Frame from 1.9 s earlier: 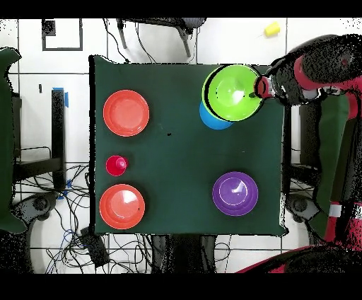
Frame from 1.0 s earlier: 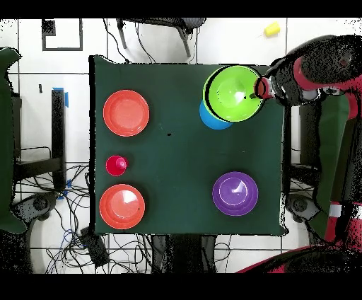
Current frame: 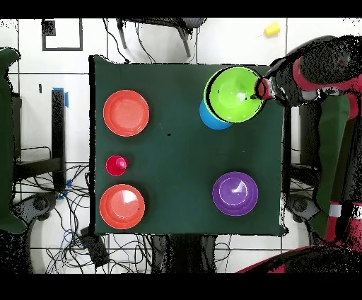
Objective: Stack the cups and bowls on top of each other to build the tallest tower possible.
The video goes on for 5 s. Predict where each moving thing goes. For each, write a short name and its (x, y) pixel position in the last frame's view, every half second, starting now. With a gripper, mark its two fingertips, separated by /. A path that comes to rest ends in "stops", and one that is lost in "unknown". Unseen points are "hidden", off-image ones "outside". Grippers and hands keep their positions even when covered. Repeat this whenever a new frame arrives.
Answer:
green bowl: (235, 95) (235, 96) (235, 98) (236, 99) (236, 100) stops
gripper: (255, 97)/(255, 97) (256, 97)/(256, 97) (255, 99)/(255, 99) (256, 101)/(256, 101) stops

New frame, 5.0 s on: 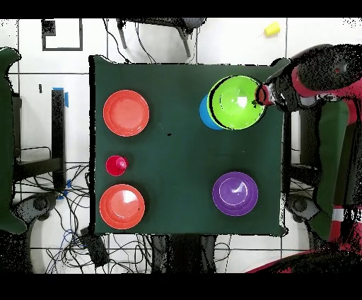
green bowl: (238, 102) (238, 102) (238, 102) (238, 102) (239, 107) (244, 117) (249, 121) stops
gripper: (256, 102)/(256, 102) (257, 102)/(257, 102) (257, 102)/(257, 102) (257, 102)/(257, 102) (257, 102)/(257, 102) (251, 103)/(262, 102) (251, 103)/(262, 102) (252, 100)/(263, 99) stops

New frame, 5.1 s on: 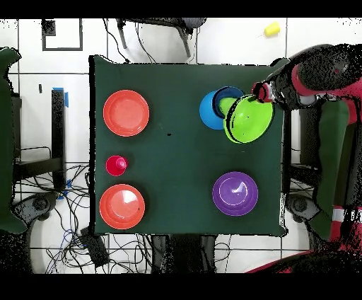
green bowl: (250, 119) (239, 100) (238, 97) (238, 97) (238, 98) (238, 98) (236, 100) stops

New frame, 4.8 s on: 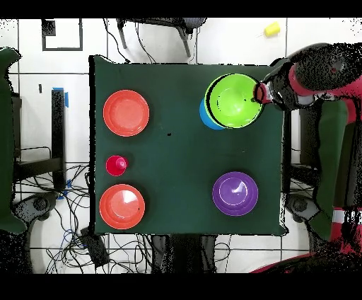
gripper: (256, 100)/(256, 100) (254, 101)/(254, 101) (254, 101)/(254, 101) (254, 100)/(254, 100) (255, 98)/(255, 98) (255, 98)/(255, 98) (254, 97)/(254, 97) (250, 95)/(250, 95) stops

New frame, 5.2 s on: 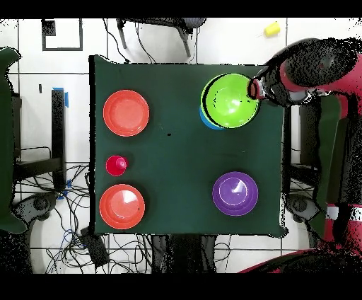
green bowl: (231, 101) (233, 103) (233, 103) (232, 102) (232, 102) (232, 102) (232, 102) (232, 103) (233, 105) (242, 117) (246, 119)
gripper: (252, 95)/(252, 95) (254, 98)/(254, 98) (254, 98)/(254, 98) (253, 98)/(253, 98) (253, 98)/(253, 98) (253, 98)/(253, 98) (253, 98)/(253, 98) (253, 98)/(254, 98) (249, 100)/(260, 99) stops

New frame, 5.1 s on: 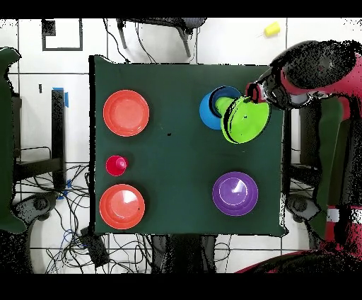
green bowl: (246, 119) (246, 119) (245, 119) (233, 104) (233, 106) (234, 106) stops
gripper: (249, 101)/(260, 99) (249, 101)/(260, 99) (249, 101)/(260, 99) (254, 99)/(254, 99) (254, 99)/(254, 99) (253, 99)/(253, 99) (253, 98)/(253, 98) (254, 98)/(254, 98) (254, 100)/(254, 100) stops

